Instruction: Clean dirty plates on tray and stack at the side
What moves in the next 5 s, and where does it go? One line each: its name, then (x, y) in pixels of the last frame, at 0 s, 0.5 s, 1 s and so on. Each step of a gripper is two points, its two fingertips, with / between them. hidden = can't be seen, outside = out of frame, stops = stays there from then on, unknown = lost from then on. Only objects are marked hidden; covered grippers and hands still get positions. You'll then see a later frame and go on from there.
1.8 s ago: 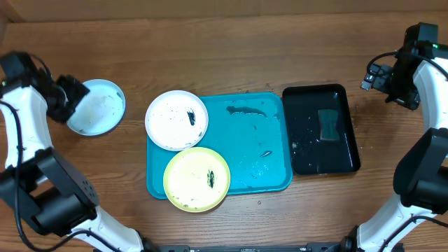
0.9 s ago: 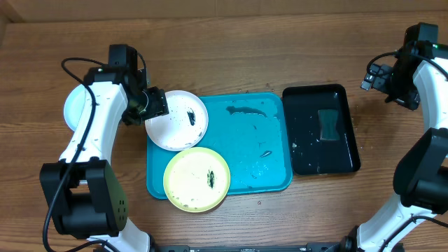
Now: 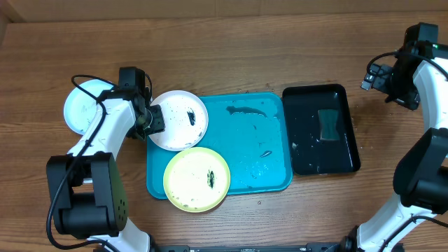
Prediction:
white plate: (176, 120) (176, 120) (176, 120) (192, 119) (208, 118) (224, 117) (231, 120) (237, 123) stops
robot's left gripper: (147, 131)/(160, 127) (139, 130)/(156, 126) (146, 131)/(151, 130) (160, 125)/(161, 125) (185, 118)/(185, 118) (188, 112)/(195, 111) (196, 114)/(200, 113) (208, 116)/(208, 116) (207, 116)/(209, 116) (210, 116)/(213, 116) (209, 114)/(216, 114)
robot's right gripper: (365, 89)/(399, 102) (365, 89)/(399, 102) (365, 89)/(399, 102) (365, 89)/(399, 102) (365, 89)/(399, 102) (365, 89)/(399, 102) (359, 80)/(390, 94) (336, 110)/(354, 121) (321, 132)/(341, 133) (327, 127)/(334, 127) (329, 129)/(329, 129)

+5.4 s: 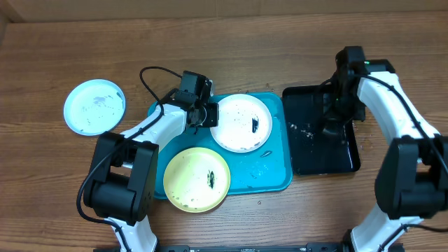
green sponge: (332, 125) (328, 126) (326, 121) (302, 121) (277, 121) (263, 122) (264, 125) (254, 122) (237, 123) (232, 124) (243, 122)
robot's right gripper: (333, 122)/(333, 122) (328, 125)/(328, 125) (326, 120)/(326, 120) (281, 98)/(281, 98) (260, 108)/(260, 108) (266, 114)/(266, 114) (268, 119)/(268, 119) (255, 122)/(255, 122) (233, 129)/(233, 129) stops

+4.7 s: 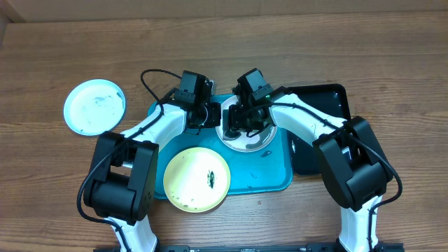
white plate: (246, 123) (249, 123) (249, 123) (249, 123) (249, 123) (249, 123) (249, 123) (249, 123) (249, 123) (250, 119) (251, 107)
green sponge: (231, 125) (250, 120) (249, 119) (248, 133) (263, 123) (282, 107) (316, 119) (323, 124) (323, 122) stops
robot's left gripper: (218, 118)/(218, 118) (220, 118)/(220, 118) (220, 119)/(220, 119) (220, 119)/(220, 119) (220, 119)/(220, 119) (220, 119)/(220, 119) (220, 119)/(220, 119) (218, 119)/(221, 118) (215, 119)/(222, 119) (221, 120)/(221, 120) (222, 105)/(222, 105)
robot's right gripper: (230, 127)/(230, 127) (246, 121)/(246, 121) (248, 120)/(248, 120) (245, 136)/(245, 136) (261, 125)/(261, 125) (271, 97)/(271, 97) (327, 115)/(327, 115) (320, 122)/(335, 121) (330, 100)/(365, 101) (348, 91)/(383, 97) (348, 82)/(383, 88)

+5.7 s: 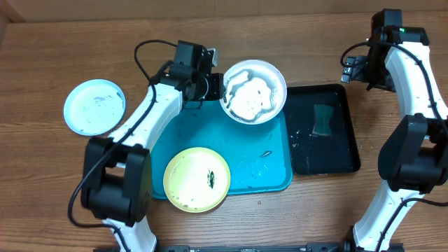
white plate: (253, 92) (239, 76) (270, 92) (293, 98) (308, 97) (321, 102) (331, 105) (335, 104) (333, 110) (332, 122) (309, 122)
robot's left gripper: (222, 87)/(222, 87) (205, 72)/(205, 72) (237, 86)/(237, 86) (260, 87)/(260, 87) (277, 87)/(277, 87) (289, 93)/(289, 93) (312, 99)/(312, 99) (318, 95)/(319, 95) (313, 105)/(313, 105) (310, 114)/(310, 114) (281, 116)/(281, 116)

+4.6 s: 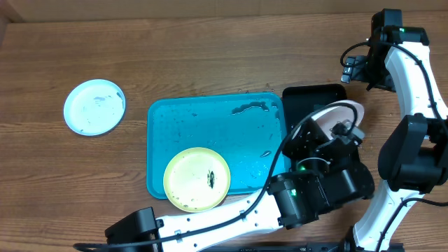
white plate: (331, 125) (301, 118) (235, 98) (139, 90) (96, 102) (92, 105) stops
robot's left gripper: (307, 117)/(307, 117) (275, 113)/(275, 113) (202, 92)/(202, 92) (105, 107)/(105, 107) (71, 127)/(71, 126) (64, 124)/(64, 124) (65, 138)/(83, 112) (126, 122)/(126, 121) (165, 177)/(185, 171) (164, 189)/(174, 185) (164, 197)/(172, 193)

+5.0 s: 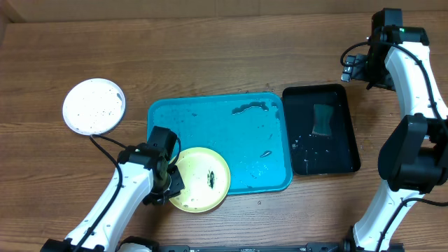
yellow plate: (197, 179) (202, 181) (213, 155) (217, 140) stops
robot's left gripper: (164, 197)/(172, 193) (170, 194)/(170, 194) (186, 170)/(186, 170) (185, 154)/(194, 149) (183, 127)/(192, 125) (184, 135)/(191, 134) (188, 139)/(189, 139) (188, 138)/(191, 137) (186, 137)/(193, 136) stops
robot's right gripper: (348, 81)/(383, 87) (348, 81)/(383, 86) (348, 81)/(383, 87) (348, 81)/(383, 86) (348, 81)/(383, 87) (348, 81)/(383, 87) (348, 79)/(383, 85) (328, 100)/(353, 106) (315, 114)/(336, 117) (313, 124)/(332, 124) (316, 122)/(328, 123)

